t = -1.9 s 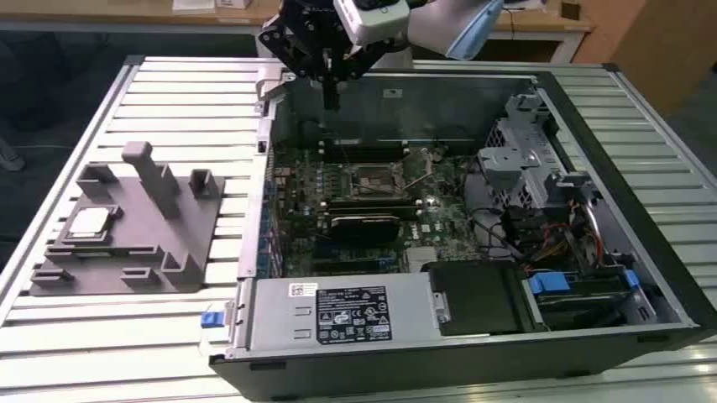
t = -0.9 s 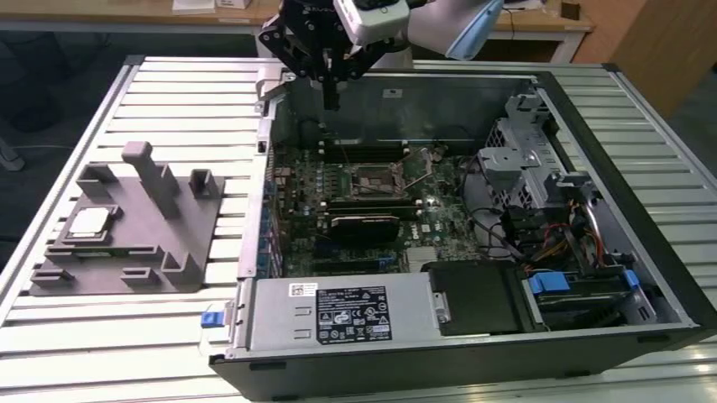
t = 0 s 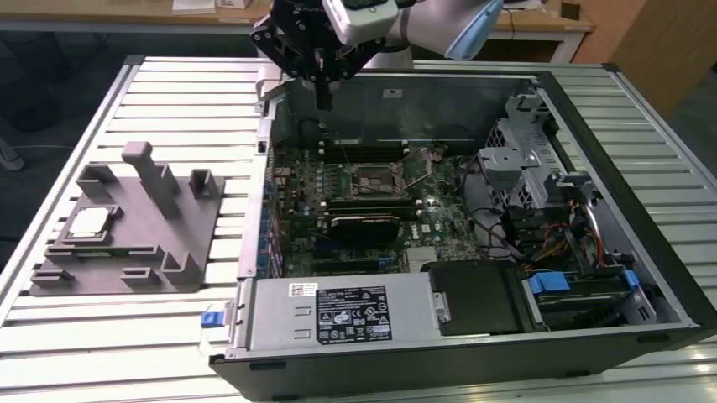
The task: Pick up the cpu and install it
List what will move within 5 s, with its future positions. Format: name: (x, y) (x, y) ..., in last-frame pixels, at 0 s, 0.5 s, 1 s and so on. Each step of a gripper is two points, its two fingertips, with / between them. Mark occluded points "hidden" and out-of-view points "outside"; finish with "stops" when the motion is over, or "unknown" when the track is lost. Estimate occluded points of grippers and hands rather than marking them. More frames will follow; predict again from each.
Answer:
gripper: (323, 105)/(323, 105) (316, 105)/(315, 105) (309, 105)/(308, 105) (304, 105)/(304, 105) (301, 105)/(300, 105) (299, 105)/(298, 105) (297, 106)/(296, 106) (293, 106)/(293, 106) (288, 106)/(288, 106) (283, 106)/(283, 106) (277, 106)/(277, 106)

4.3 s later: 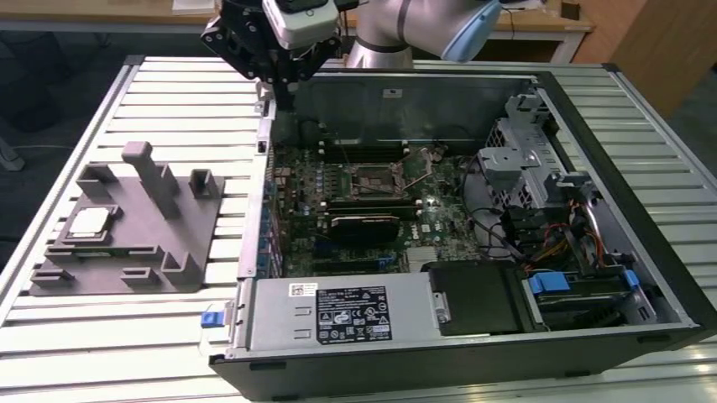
gripper: (285, 106)/(285, 106) (280, 106)/(279, 106) (275, 106)/(275, 106) (270, 107)/(270, 107) (266, 107)/(265, 107) (261, 107)/(261, 107) (257, 108)/(256, 108) (251, 108)/(250, 108) (245, 108)/(245, 108) (240, 109)/(240, 109) (235, 109)/(234, 109)

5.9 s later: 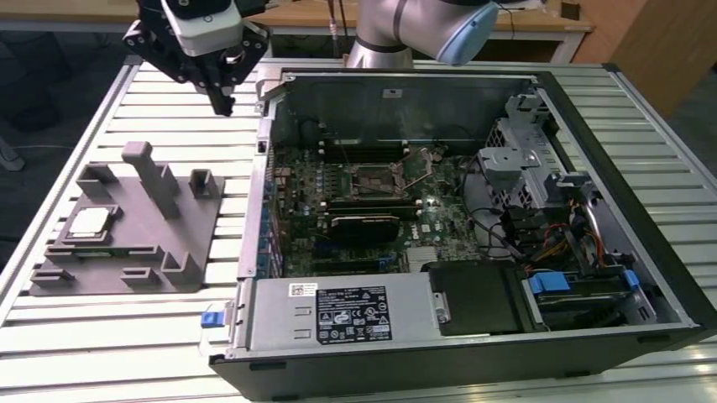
gripper: (225, 110)/(224, 110) (219, 110)/(218, 110) (211, 110)/(211, 110) (204, 111)/(203, 111) (197, 111)/(196, 111) (189, 111)/(189, 111) (182, 112)/(181, 112) (174, 112)/(173, 112) (165, 112)/(165, 112) (157, 113)/(156, 113) (149, 113)/(149, 113)

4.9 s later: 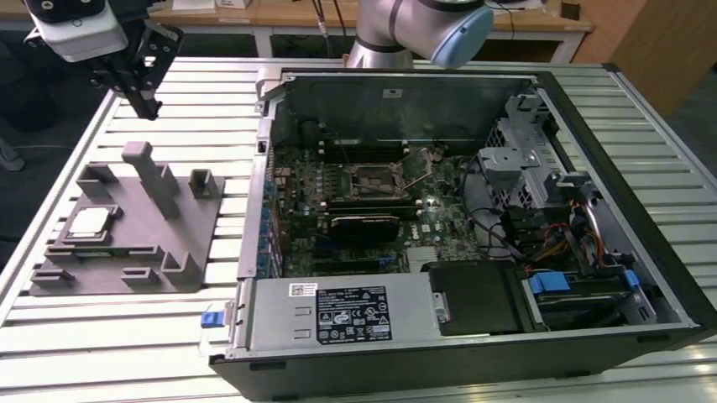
gripper: (150, 113)/(150, 113) (145, 113)/(144, 113) (141, 114)/(140, 114) (138, 114)/(137, 114) (134, 114)/(133, 114) (131, 116)/(130, 116) (130, 121)/(129, 121) (127, 127)/(127, 127) (125, 132)/(124, 132) (121, 138)/(120, 138) (117, 144)/(116, 144)

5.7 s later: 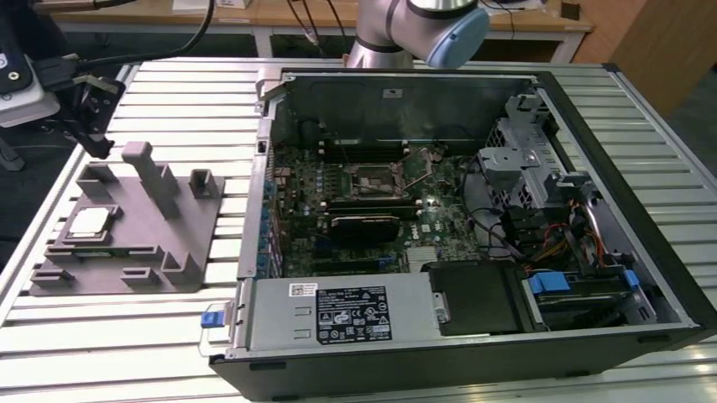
gripper: (102, 152)/(102, 152) (91, 157)/(90, 157) (80, 162)/(80, 162) (76, 163)/(75, 163) (76, 162)/(75, 162) (76, 162)/(75, 162) (76, 162)/(75, 162) stops

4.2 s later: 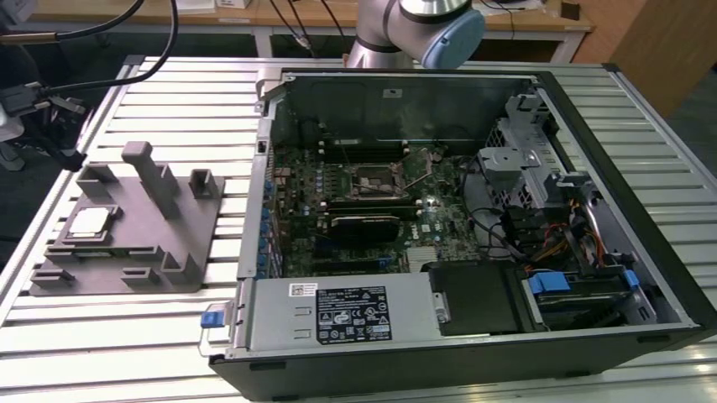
gripper: (77, 164)/(77, 164) (78, 166)/(78, 166) (80, 168)/(79, 168) (81, 169)/(80, 169) (82, 171)/(82, 171) (83, 173)/(83, 173) (85, 175)/(84, 175) (86, 176)/(85, 176) stops

